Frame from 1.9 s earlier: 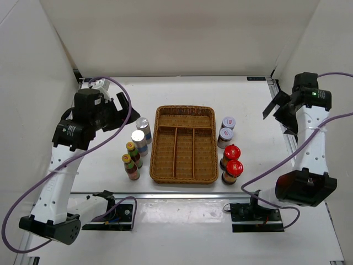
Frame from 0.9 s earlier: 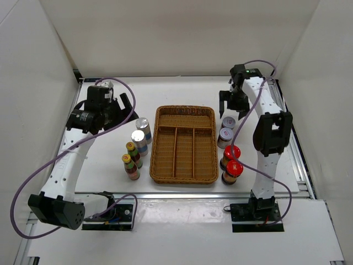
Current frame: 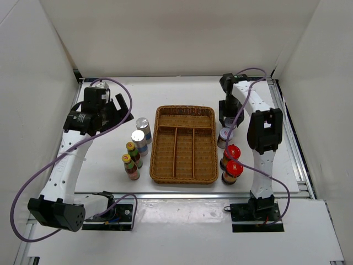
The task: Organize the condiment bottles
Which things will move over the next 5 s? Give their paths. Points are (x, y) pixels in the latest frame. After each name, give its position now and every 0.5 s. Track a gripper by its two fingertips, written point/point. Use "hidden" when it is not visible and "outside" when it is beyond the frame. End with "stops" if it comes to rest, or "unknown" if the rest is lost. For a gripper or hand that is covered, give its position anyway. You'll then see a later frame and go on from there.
white-lidded spice jar: (228, 126) (209, 106) (197, 117) (201, 119) stops
white-lidded spice jar: (225, 137) (225, 137) (225, 137) (225, 137) (225, 137) (225, 137) (226, 134) (206, 128) (183, 120) (182, 115) (184, 115)
robot's left gripper: (114, 124)/(132, 117) (113, 125)/(131, 118) (113, 125)/(131, 118) (115, 124)/(133, 118) (124, 119)/(142, 114) (120, 121)/(138, 115) (115, 124)/(133, 118) (112, 126)/(130, 120) (110, 129)/(128, 123) (102, 136)/(122, 131) (102, 137)/(122, 132)
robot's right gripper: (224, 126)/(237, 126) (199, 108)/(213, 105) (192, 118)/(205, 115) (194, 118)/(212, 115) (202, 116)/(222, 112) (216, 136)/(234, 133) (222, 135)/(235, 135) (210, 94)/(224, 94) (177, 121)/(189, 117) (179, 111)/(191, 110) (180, 111)/(195, 110)

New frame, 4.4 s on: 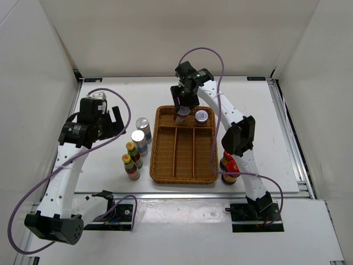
red-lidded sauce jar: (230, 157) (230, 157) (230, 157) (230, 157) (230, 157) (230, 157) (230, 151) (223, 135) (207, 137) (202, 137) (203, 138)
robot's left gripper: (104, 134)/(124, 129) (101, 137)/(122, 132) (102, 138)/(122, 134) (107, 148)/(126, 142) (112, 148)/(131, 142) (99, 134)/(120, 128) (94, 135)/(115, 128) (91, 138)/(113, 132) (93, 140)/(114, 134) (92, 141)/(113, 136) (93, 144)/(114, 138)
robot's right gripper: (177, 111)/(189, 109) (183, 113)/(195, 112) (174, 91)/(191, 90) (199, 108)/(220, 106) (225, 149)/(247, 152) (223, 160)/(244, 162) (223, 154)/(238, 154) (220, 128)/(236, 128) (201, 137)/(216, 134) (199, 138)/(218, 134) (220, 157)/(242, 157)

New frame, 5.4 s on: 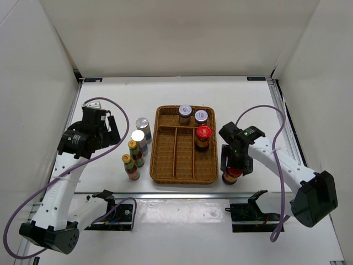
red-lidded sauce jar: (232, 172) (228, 159) (211, 154) (208, 158) stops
silver-lidded shaker with blue label: (144, 130) (144, 130) (144, 130) (144, 130) (144, 130) (144, 130) (144, 130) (144, 130) (144, 130) (144, 130) (160, 110)
robot's left gripper: (94, 144)/(115, 138) (94, 144)/(115, 139) (94, 145)/(115, 139) (93, 145)/(114, 139) (95, 143)/(116, 138) (111, 120)/(131, 117) (132, 112)/(150, 111) (134, 122)/(151, 121) (137, 119)/(151, 119) (136, 124)/(148, 124) (143, 84)/(158, 84)
robot's right gripper: (226, 172)/(243, 174) (222, 158)/(238, 161) (205, 154)/(221, 152) (202, 160)/(217, 157) (202, 157)/(223, 154) (215, 148)/(237, 145) (217, 152)/(238, 146) (218, 157)/(238, 152) (216, 157)/(237, 151) (222, 165)/(242, 159) (219, 167)/(239, 161)

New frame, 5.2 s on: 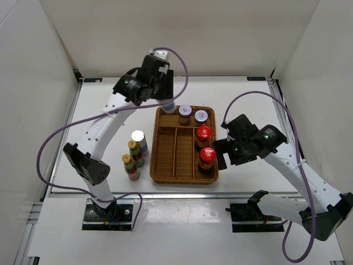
silver-lidded shaker with blue label: (167, 102) (183, 125) (185, 132) (185, 135) (185, 135) (185, 135) (185, 135) (185, 135) (185, 135) hidden hidden
silver-lidded shaker with blue label: (140, 143) (140, 143) (140, 143) (140, 143) (140, 143) (141, 131) (149, 115) (167, 130) (179, 147) (186, 150) (186, 156)
robot's left gripper: (157, 92)/(172, 93) (180, 116)/(193, 119) (178, 125)/(193, 128) (157, 107)/(176, 109) (126, 134)/(146, 133) (131, 136)/(144, 134) (136, 103)/(150, 101) (160, 126)/(174, 127) (170, 137)/(184, 138) (181, 146)/(194, 149) (175, 146)/(194, 149)

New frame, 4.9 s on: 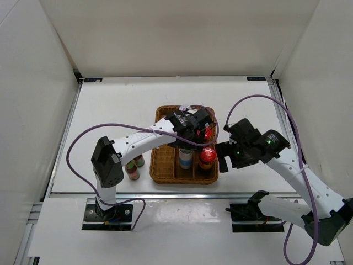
yellow-capped sauce bottle: (131, 167) (131, 167) (131, 167) (131, 167) (131, 167) (131, 169) (134, 169) (150, 150) (166, 131) stops
robot's left gripper: (177, 147)/(195, 151) (170, 122)/(193, 122) (121, 147)/(142, 143) (114, 159)/(133, 153) (117, 159)/(135, 153) (123, 158)/(132, 155) (121, 157)/(130, 155) (146, 134)/(155, 136) (159, 112)/(167, 114) (163, 115)/(171, 116) (158, 117)/(176, 119)

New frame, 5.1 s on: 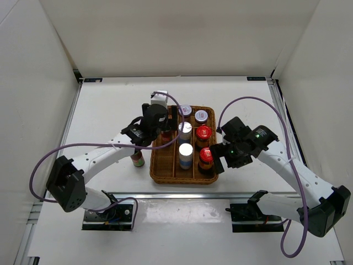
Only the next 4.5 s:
yellow-capped sauce bottle: (136, 154) (136, 154) (136, 154) (138, 154) (145, 140) (155, 134) (165, 147) stops
robot's left gripper: (157, 117)/(175, 118) (130, 106)/(151, 105) (126, 139)/(145, 137) (131, 145)/(141, 144) (132, 130)/(141, 129) (151, 123)/(160, 124) (160, 135)/(169, 137) (156, 134)/(173, 137) (128, 117)/(150, 117) (94, 146)/(114, 138)
robot's right gripper: (217, 172)/(236, 166) (217, 172)/(235, 166) (216, 173)/(235, 167) (215, 174)/(234, 167) (215, 174)/(234, 168) (215, 174)/(233, 168) (215, 174)/(233, 168) (215, 174)/(233, 168) (217, 173)/(236, 166) (225, 168)/(245, 163)

